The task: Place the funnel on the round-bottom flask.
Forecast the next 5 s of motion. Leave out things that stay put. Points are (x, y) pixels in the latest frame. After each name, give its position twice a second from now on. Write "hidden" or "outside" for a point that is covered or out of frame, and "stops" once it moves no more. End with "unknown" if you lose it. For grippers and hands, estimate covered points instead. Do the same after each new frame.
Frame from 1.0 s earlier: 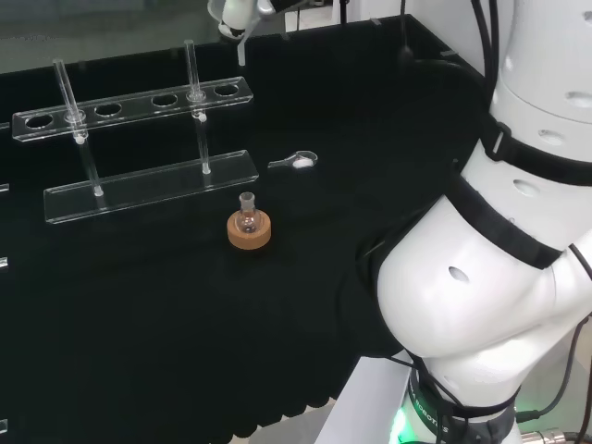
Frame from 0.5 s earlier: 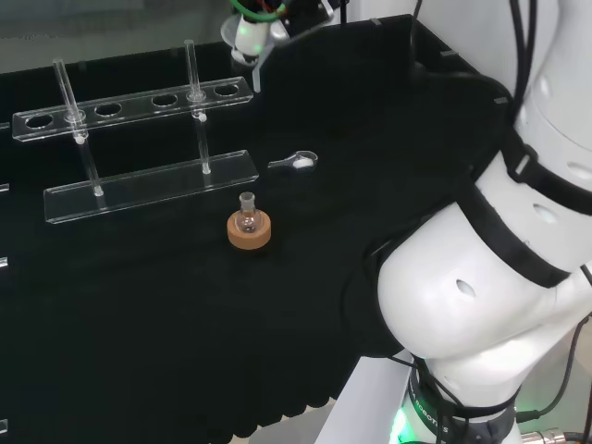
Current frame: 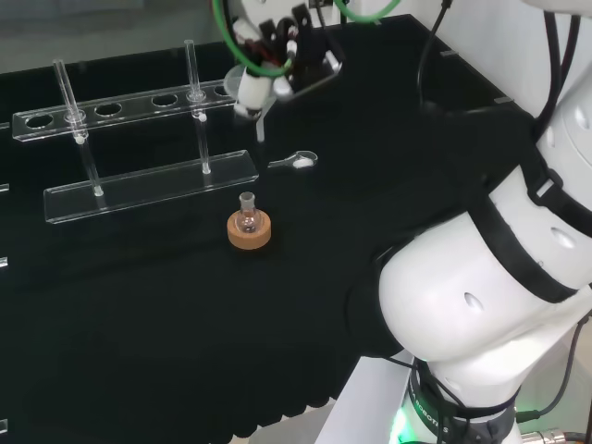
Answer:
translucent plastic funnel: (251, 97) (232, 121) (231, 138) (235, 149) (238, 155) (240, 161) (240, 168) (240, 173) (241, 178) (241, 182) (242, 182)
robot's hand: (249, 90) (230, 115) (228, 134) (233, 145) (235, 148) (237, 152) (236, 160) (238, 162) (239, 169) (237, 175) (239, 176)

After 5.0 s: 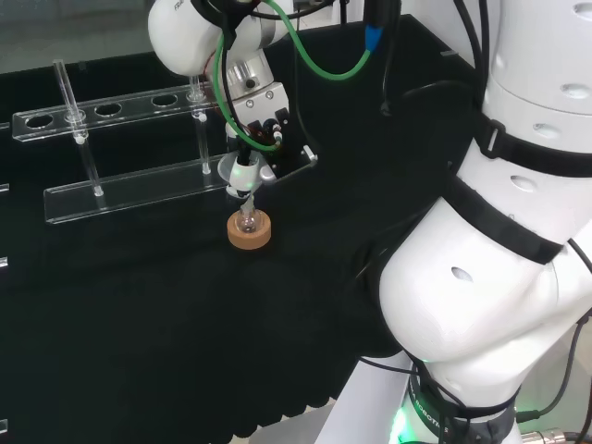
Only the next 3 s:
robot's hand: (239, 176) (238, 179) (238, 181) (233, 179) (227, 176) (221, 169) (218, 147)

